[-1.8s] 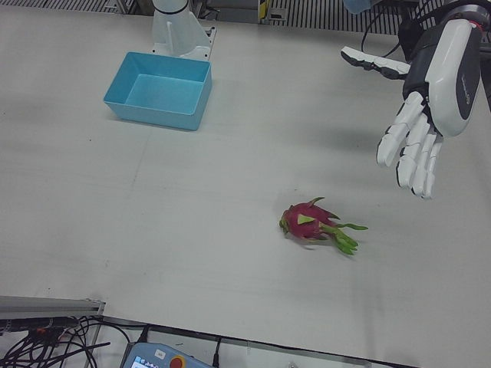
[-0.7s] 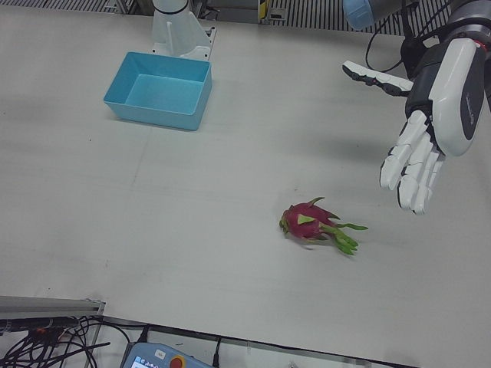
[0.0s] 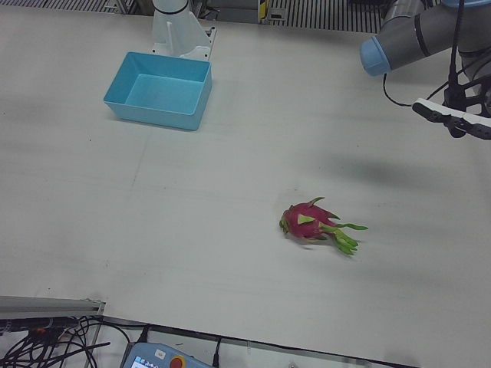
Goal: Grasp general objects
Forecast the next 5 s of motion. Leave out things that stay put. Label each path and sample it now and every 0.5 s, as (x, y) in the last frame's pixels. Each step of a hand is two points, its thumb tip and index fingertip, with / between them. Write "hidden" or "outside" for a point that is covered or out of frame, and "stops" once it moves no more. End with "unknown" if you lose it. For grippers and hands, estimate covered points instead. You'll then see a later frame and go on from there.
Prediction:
five-fingered robot hand: (414, 106)/(489, 236) (387, 101)/(445, 222) (361, 96)/(400, 207) (337, 97)/(354, 191) (311, 117)/(308, 196) (276, 149)/(263, 233) (267, 166)/(253, 249) (281, 169)/(272, 249) (291, 172)/(286, 248) (285, 174)/(280, 247) (279, 176)/(275, 245)

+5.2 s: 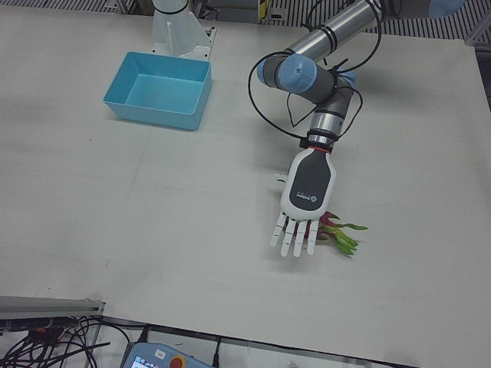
pink dragon fruit with green leaves: (317, 224) (317, 224) (317, 224) (317, 224) (317, 224) (318, 223) (319, 222) (320, 220) (321, 218) (309, 204) (292, 184)
five-fingered robot hand: (276, 176)/(272, 245) (279, 182)/(276, 250) (283, 187)/(281, 255) (285, 192)/(283, 260) (286, 196)/(287, 260) (288, 197)/(293, 255) (291, 199)/(299, 250) (292, 200)/(305, 245) (294, 202)/(312, 241) (283, 185)/(301, 227) (266, 161)/(282, 209)

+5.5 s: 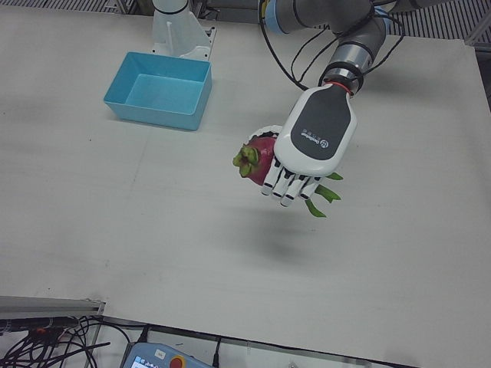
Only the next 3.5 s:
pink dragon fruit with green leaves: (277, 167) (224, 134) (182, 104) (158, 79) (136, 57) (131, 54) (133, 58) (133, 60)
five-fingered robot hand: (250, 140)/(265, 192) (210, 98)/(207, 155) (176, 64)/(160, 121) (155, 45)/(136, 93) (133, 22)/(110, 68) (133, 16)/(104, 61) (139, 17)/(104, 60) (138, 17)/(104, 60)

